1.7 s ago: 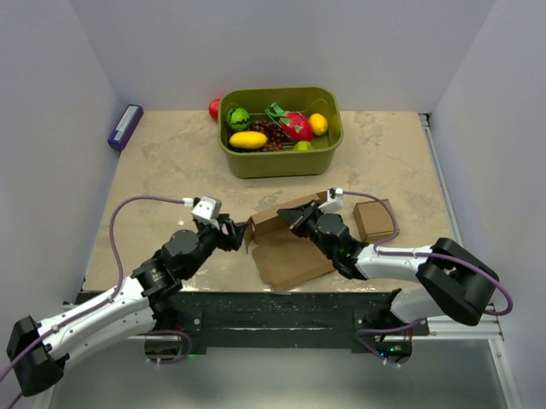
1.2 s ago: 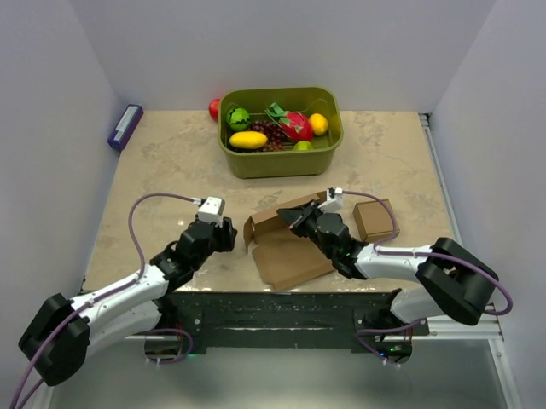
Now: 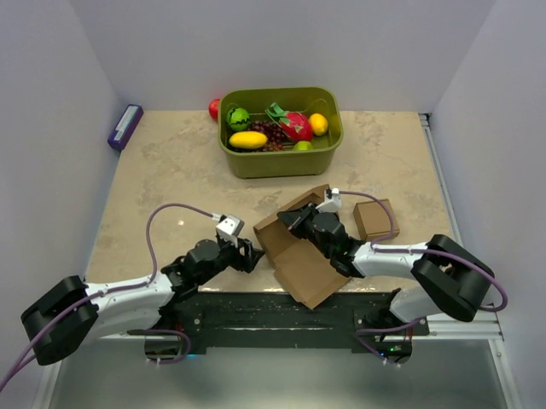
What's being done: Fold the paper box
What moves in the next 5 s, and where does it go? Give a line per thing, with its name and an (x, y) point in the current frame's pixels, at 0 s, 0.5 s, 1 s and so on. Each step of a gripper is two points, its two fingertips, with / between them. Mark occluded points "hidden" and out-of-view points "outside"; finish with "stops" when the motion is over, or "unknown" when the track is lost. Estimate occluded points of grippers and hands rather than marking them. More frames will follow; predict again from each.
unfolded brown cardboard box: (305, 246) (307, 248) (309, 249) (312, 250) (315, 251) (316, 252) (318, 253) (316, 253) (303, 250) (292, 249) (289, 261)
robot's left gripper: (247, 241)/(263, 250) (252, 238)/(269, 247) (257, 246)/(274, 255) (264, 250)/(282, 260) (267, 253)/(284, 263) (270, 249)/(287, 259) (274, 247)/(288, 253) (273, 247)/(280, 250) (253, 231)/(260, 233) (251, 229)/(256, 232) (253, 237)/(259, 241)
robot's right gripper: (279, 214)/(279, 214) (279, 214)/(279, 214) (283, 219)/(283, 219) (291, 225)/(291, 225) (298, 230)/(298, 230) (299, 231)/(299, 231) (299, 231)/(299, 231) (298, 231)/(298, 231) (299, 223)/(316, 226) (300, 221)/(324, 217) (278, 233)/(291, 240)

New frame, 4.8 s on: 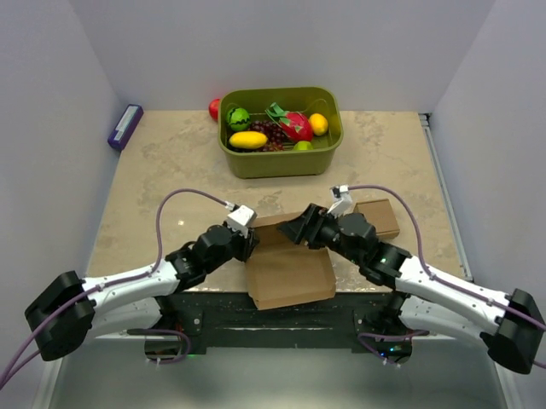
robot's left gripper: (253, 235)/(258, 238) (255, 238)/(260, 242) (254, 241)/(259, 244) (254, 244)/(259, 247) (249, 235)/(266, 244) (242, 242)/(258, 252) (247, 244)/(256, 249) (253, 240)/(260, 244) (257, 236)/(263, 239) (255, 234)/(256, 234) (250, 226)/(250, 226)
robot's right gripper: (278, 226)/(294, 229) (279, 221)/(288, 230) (281, 227)/(281, 227) (282, 228)/(282, 228) (284, 226)/(284, 227) (284, 226)/(284, 227) (285, 226)/(285, 226) (285, 225)/(285, 225) (286, 222)/(286, 222) (287, 222)/(287, 222) (284, 221)/(299, 228)

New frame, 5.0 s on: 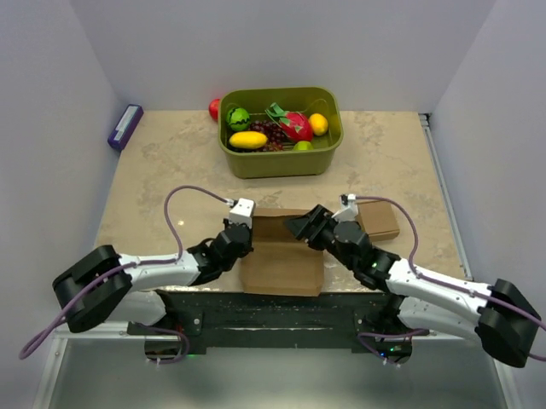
unfolded brown cardboard box: (283, 251) (276, 256) (274, 257) (271, 255) (267, 254) (265, 255) (265, 254) stops
robot's left gripper: (250, 226)/(250, 226) (246, 230)/(247, 230) (245, 232)/(245, 232) (242, 228)/(242, 229) (238, 225)/(239, 225) (237, 225)/(238, 225) (237, 225)/(238, 225) (231, 224)/(232, 225) (220, 226)/(238, 228) (223, 234)/(246, 240) (217, 208)/(243, 213)
robot's right gripper: (284, 221)/(299, 228) (304, 220)/(331, 216) (316, 246)/(338, 241) (320, 242)/(320, 242) (317, 241)/(317, 241) (317, 241)/(317, 241) (316, 242)/(316, 242) (305, 242)/(323, 240) (293, 231)/(314, 230) (280, 218)/(301, 218) (283, 204)/(297, 206)

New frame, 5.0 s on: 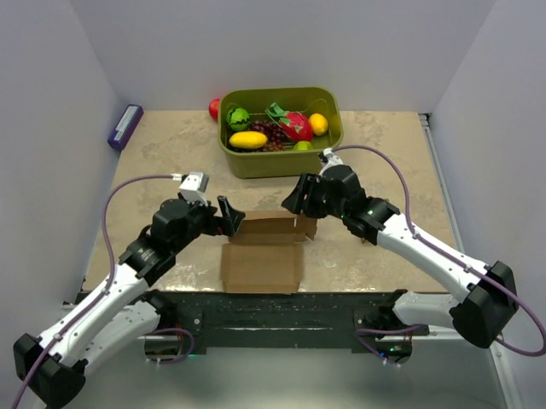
robot's left gripper: (217, 209)/(243, 213) (217, 211)/(240, 216) (221, 213)/(239, 218) (224, 214)/(240, 219) (226, 215)/(241, 220) (223, 210)/(241, 218) (249, 206)/(263, 227) (239, 199)/(253, 220) (240, 202)/(250, 218) (248, 208)/(252, 215) (252, 207)/(253, 209)
robot's right gripper: (283, 204)/(297, 205) (287, 211)/(301, 213) (287, 216)/(300, 219) (286, 217)/(294, 221) (289, 216)/(292, 218) (288, 213)/(288, 213) (281, 208)/(281, 208) (277, 212)/(277, 212) (278, 213)/(278, 213) (280, 213)/(280, 213) (286, 207)/(298, 211)

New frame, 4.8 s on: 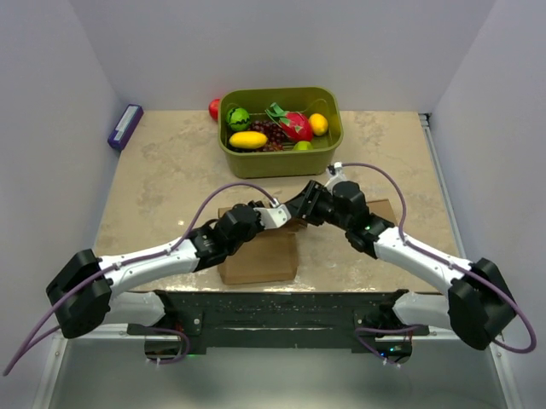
unfolded brown cardboard box: (260, 244) (262, 244) (262, 244) (269, 243) (274, 243) (268, 242) (268, 247) (270, 252) stops
robot's left gripper: (251, 207)/(253, 210) (252, 204)/(254, 207) (252, 204)/(254, 207) (253, 209)/(254, 211) (252, 221)/(252, 221) (241, 206)/(241, 206) (245, 217)/(245, 217) stops
robot's right gripper: (281, 206)/(291, 210) (303, 237)/(313, 238) (304, 238)/(312, 238) (294, 228)/(305, 228) (298, 225)/(303, 225) (296, 223)/(309, 221) (293, 232)/(306, 230) (288, 228)/(298, 226) (283, 230)/(289, 228) (277, 237)/(283, 235) (274, 240)/(287, 236)

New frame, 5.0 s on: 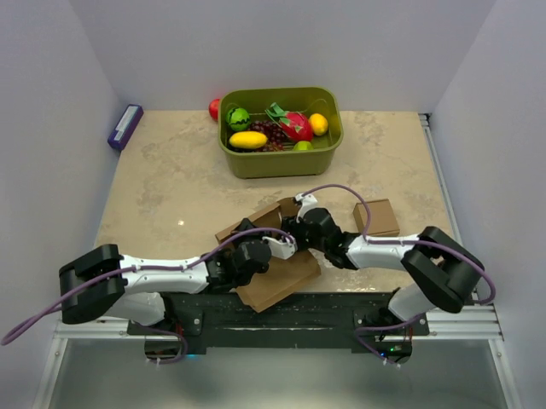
unfolded brown cardboard box: (269, 253) (259, 244) (258, 246) (262, 251) (266, 255) (263, 256) (246, 246) (249, 245) (250, 245) (253, 247) (260, 250)
robot's left gripper: (247, 218)/(247, 218) (238, 209)/(238, 209) (237, 209)/(237, 209) (246, 213)/(246, 213) (247, 218)/(247, 218) (245, 216)/(245, 216) (245, 196)/(256, 214) (268, 212)/(283, 227) (282, 244)/(291, 252) (284, 259)/(288, 263) (291, 254)/(293, 256)
robot's right gripper: (274, 240)/(288, 236) (285, 244)/(301, 239) (288, 244)/(306, 240) (292, 223)/(310, 217) (293, 220)/(295, 218) (282, 222)/(283, 221) (285, 220)/(285, 220) (288, 218)/(288, 218) stops

